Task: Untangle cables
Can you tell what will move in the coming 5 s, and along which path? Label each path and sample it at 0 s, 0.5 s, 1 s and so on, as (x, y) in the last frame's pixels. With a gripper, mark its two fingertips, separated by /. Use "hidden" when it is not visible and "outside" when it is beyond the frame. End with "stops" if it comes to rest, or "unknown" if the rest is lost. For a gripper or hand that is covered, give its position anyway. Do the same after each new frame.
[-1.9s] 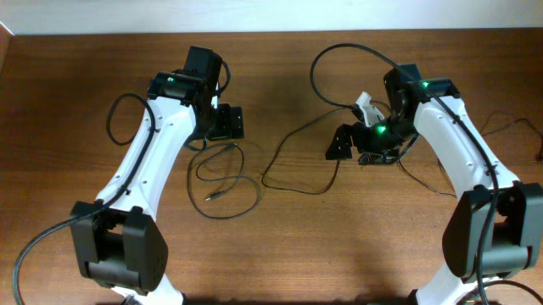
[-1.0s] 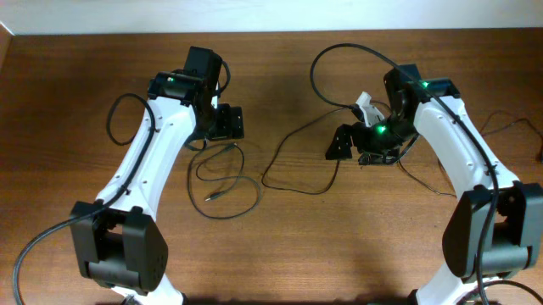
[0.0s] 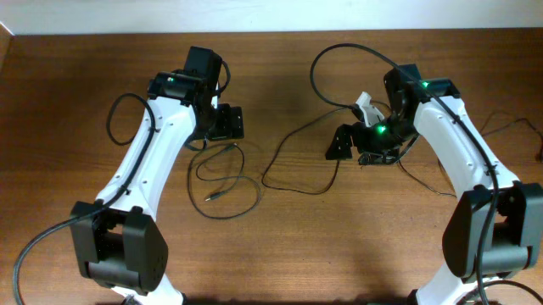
long black USB cable: (364, 161) (364, 161) (364, 161) (364, 161) (364, 161) (364, 161) (364, 161) (392, 158) (421, 154) (406, 154) (406, 154)
robot's left gripper: (196, 137)/(237, 132) (196, 137)/(237, 132) (196, 137)/(237, 132) (196, 137)/(237, 132) (191, 129)/(232, 121) (146, 136)/(185, 118) (143, 140)/(180, 121) stops
robot's right gripper: (328, 157)/(358, 162) (328, 157)/(358, 162) (328, 157)/(358, 162) (328, 157)/(358, 162) (327, 150)/(356, 154) (268, 185)/(288, 174) (270, 195)/(274, 190) (288, 193)/(288, 193) (396, 157)/(404, 156) (330, 158)/(356, 157) (212, 194)/(233, 171)

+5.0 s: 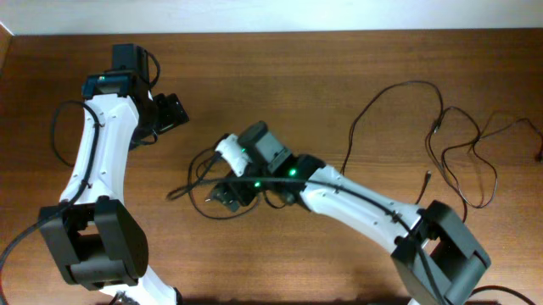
coiled black cable: (222, 180) (222, 180) (223, 181) (224, 183) (231, 177) (278, 127) (314, 119) (371, 146) (370, 175) stops
robot's right gripper: (212, 194)/(233, 171) (218, 185)/(221, 182) (216, 202)/(233, 178) (208, 192)/(227, 166) (217, 176)/(217, 176) (273, 96)/(273, 96) (324, 82)/(324, 82) (381, 111)/(383, 114) (386, 113)/(413, 132) (391, 118)/(420, 137) (391, 118)/(420, 137)

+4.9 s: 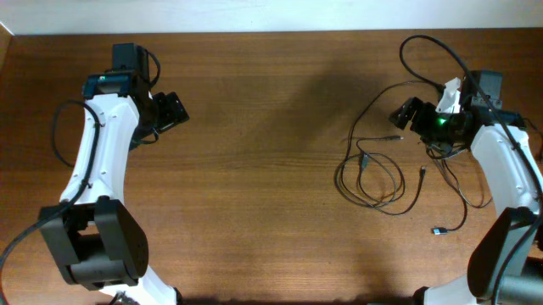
robot's left gripper: (143, 140)/(180, 120) (143, 140)/(180, 120) (143, 140)/(180, 119) (143, 140)/(180, 120) (143, 140)/(180, 120) (143, 140)/(180, 119) (144, 140)/(181, 119) (144, 140)/(181, 119) (144, 140)/(181, 119) (130, 128)/(170, 105) (96, 125)/(141, 98)
robot's right gripper: (391, 118)/(420, 137) (389, 114)/(419, 132) (393, 104)/(433, 107) (419, 149)/(467, 139) (415, 270)/(461, 249) (403, 193)/(468, 174) (390, 186)/(437, 181) (397, 183)/(445, 183) stops

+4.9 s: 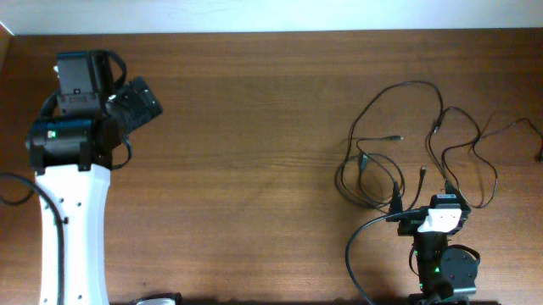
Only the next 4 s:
robot's left gripper: (107, 124)/(150, 98) (151, 131)/(183, 110) (172, 198)/(201, 180) (164, 226)/(194, 205) (159, 200)/(191, 186) (146, 185)/(192, 187) (141, 187)/(187, 185) stops

